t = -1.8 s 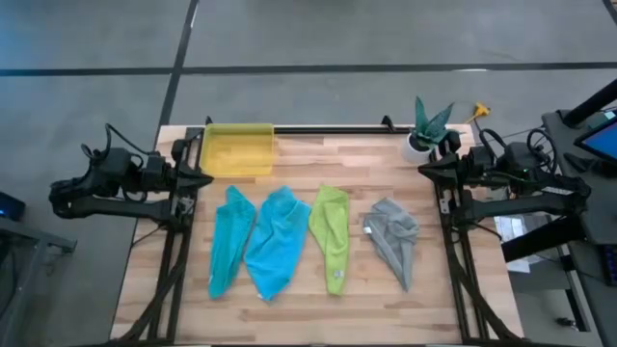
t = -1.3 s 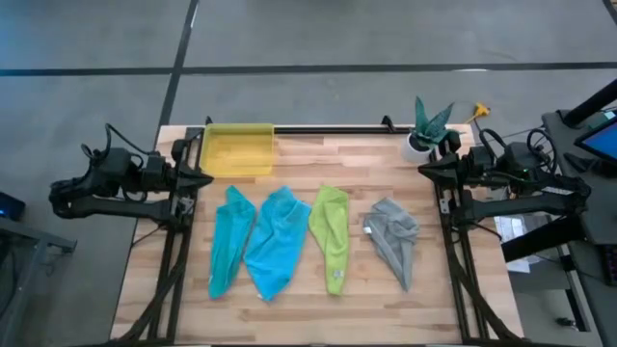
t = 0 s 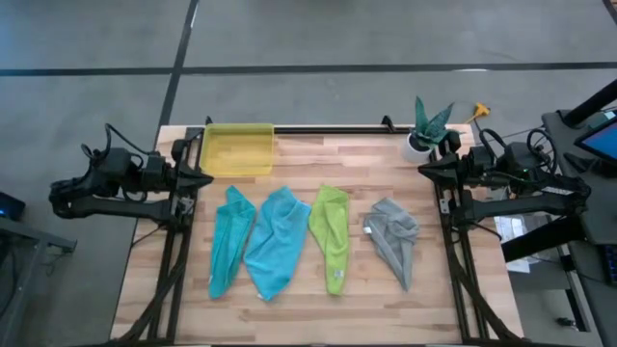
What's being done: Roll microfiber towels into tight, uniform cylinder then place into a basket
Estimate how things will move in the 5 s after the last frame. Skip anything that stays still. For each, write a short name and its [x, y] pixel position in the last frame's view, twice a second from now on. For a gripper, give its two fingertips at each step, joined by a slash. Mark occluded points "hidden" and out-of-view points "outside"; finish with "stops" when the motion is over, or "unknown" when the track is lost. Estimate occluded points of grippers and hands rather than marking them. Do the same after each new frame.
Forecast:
robot's left gripper: [228, 183]/[228, 183] [223, 175]/[223, 175] [249, 173]/[249, 173] [272, 179]/[272, 179] [283, 183]/[283, 183] [272, 196]/[272, 196] [273, 202]/[274, 205] [288, 225]/[287, 237] [288, 258]/[285, 271] [276, 283]/[272, 295] [277, 290]/[276, 303]
robot's right gripper: [416, 171]/[415, 170] [416, 171]/[415, 170] [405, 176]/[405, 175] [356, 192]/[356, 191] [326, 196]/[326, 195] [314, 205]/[314, 204] [317, 200]/[317, 199] [335, 203]/[335, 202] [350, 200]/[351, 199] [349, 199]/[349, 198] [349, 208]/[349, 207]

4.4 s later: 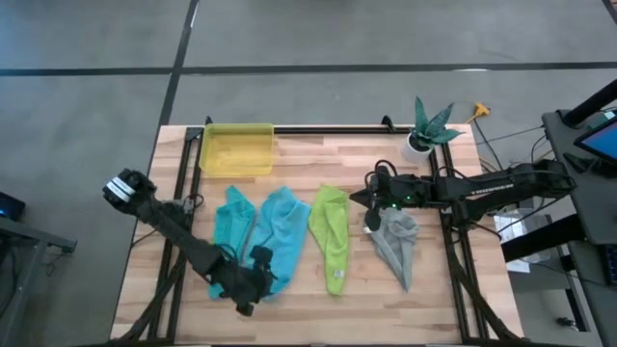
robot's left gripper: [277, 279]/[273, 292] [277, 290]/[275, 303] [275, 291]/[274, 304] [274, 292]/[273, 304] [274, 291]/[274, 304] [274, 291]/[274, 304] [277, 287]/[276, 299] [276, 260]/[277, 273] [260, 230]/[264, 243] [252, 227]/[257, 240] [253, 230]/[258, 244]
robot's right gripper: [349, 198]/[349, 197] [348, 205]/[349, 205] [350, 211]/[350, 211] [350, 211]/[350, 211] [350, 211]/[350, 211] [350, 211]/[350, 211] [346, 215]/[346, 214] [317, 249]/[316, 248] [293, 283]/[291, 280] [278, 293]/[274, 283] [276, 292]/[273, 285]

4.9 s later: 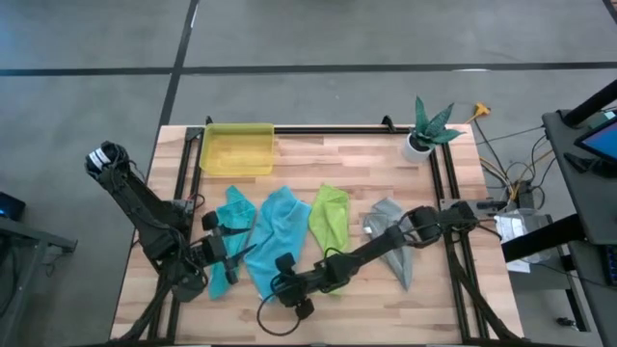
light blue towel: [277, 242] [279, 233] [285, 224] [288, 230] [288, 234] [288, 238] [288, 242] [288, 242] [290, 241] [291, 240] [295, 235]
robot's left gripper: [252, 230]/[257, 243] [254, 233]/[258, 247] [254, 236]/[258, 249] [254, 236]/[258, 249] [255, 230]/[261, 243] [269, 224]/[273, 234] [273, 221]/[277, 232] [273, 217]/[278, 228] [276, 224]/[279, 233] [272, 225]/[272, 225] [266, 222]/[266, 222]
robot's right gripper: [276, 293]/[273, 285] [281, 263]/[281, 263] [292, 230]/[292, 230] [289, 204]/[289, 204] [288, 215]/[288, 215] [288, 216]/[288, 216] [289, 221]/[289, 221] [289, 221]/[289, 221] [291, 222]/[291, 222] [296, 223]/[296, 223] [311, 208]/[311, 208]

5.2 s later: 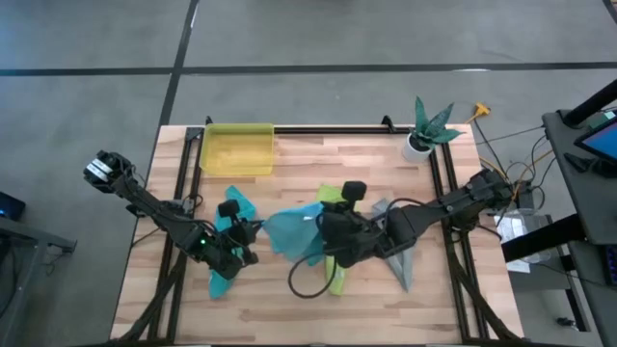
light blue towel: [297, 231] [298, 216] [293, 196] [294, 210] [293, 247] [282, 263] [296, 264] [309, 253] [327, 225] [335, 208] [327, 200]
lime green towel: [331, 234] [331, 234] [331, 234] [331, 234] [331, 234] [331, 234] [330, 234] [333, 228] [368, 205] [383, 191] [383, 191]
grey towel: [393, 239] [393, 239] [393, 239] [393, 239] [393, 239] [393, 239] [393, 239] [395, 239] [402, 238] stops
robot's left gripper: [265, 220]/[265, 220] [266, 202]/[266, 202] [245, 169]/[245, 169] [251, 191]/[251, 191] [256, 240]/[256, 240] [250, 244]/[250, 244] [278, 250]/[278, 250] [298, 238]/[298, 238] [326, 207]/[326, 207] [328, 182]/[328, 182] [288, 175]/[288, 175]
robot's right gripper: [322, 202]/[322, 202] [333, 180]/[333, 180] [346, 163]/[346, 163] [333, 205]/[333, 205] [326, 249]/[326, 249] [323, 260]/[323, 260] [331, 236]/[331, 236] [331, 232]/[331, 232] [375, 207]/[375, 207] [381, 184]/[381, 184] [362, 185]/[362, 185]

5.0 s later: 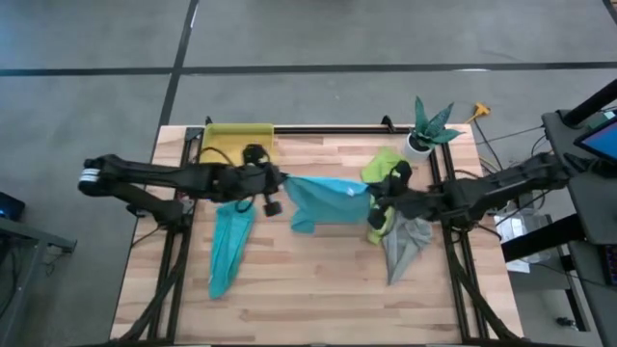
light blue towel: [327, 200] [315, 174] [313, 187] [306, 220] [311, 187] [322, 182] [335, 188] [334, 192] stops
robot's left gripper: [288, 175]/[288, 175] [260, 141]/[260, 141] [264, 175]/[264, 175] [267, 218]/[267, 218] [248, 150]/[248, 150] [262, 178]/[262, 178] [287, 215]/[287, 216] [310, 209]/[317, 225] [330, 206]/[342, 224] [323, 192]/[337, 207] [328, 191]/[341, 206]
robot's right gripper: [362, 185]/[362, 185] [360, 148]/[360, 148] [342, 193]/[342, 193] [340, 231]/[340, 231] [356, 147]/[356, 147] [348, 169]/[348, 169] [344, 173]/[344, 173] stops

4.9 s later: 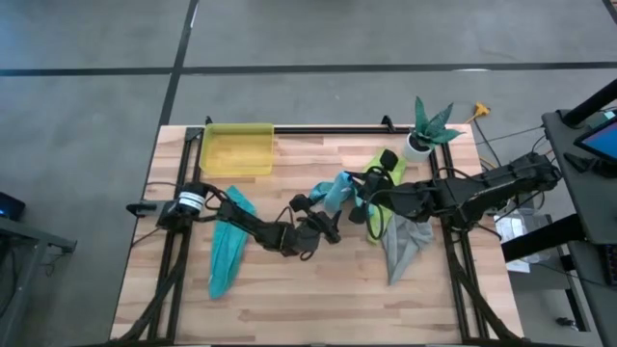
light blue towel: [335, 193] [335, 196] [336, 192] [337, 191] [338, 190] [338, 190] [338, 190] [338, 190] [338, 189] [327, 178] [313, 151]
robot's left gripper: [326, 193]/[340, 208] [329, 184]/[344, 199] [318, 183]/[332, 195] [313, 187]/[326, 198] [310, 190]/[322, 201] [310, 193]/[321, 203] [314, 195]/[324, 205] [320, 199]/[321, 200] [308, 194]/[308, 194] [280, 159]/[280, 159] [257, 119]/[257, 119]
robot's right gripper: [344, 173]/[344, 173] [337, 179]/[337, 178] [346, 173]/[346, 173] [352, 169]/[352, 169] [354, 168]/[354, 168] [354, 168]/[354, 168] [354, 168]/[354, 168] [354, 168]/[354, 168] [354, 168]/[354, 168] [357, 151]/[357, 151] [356, 116]/[356, 116]

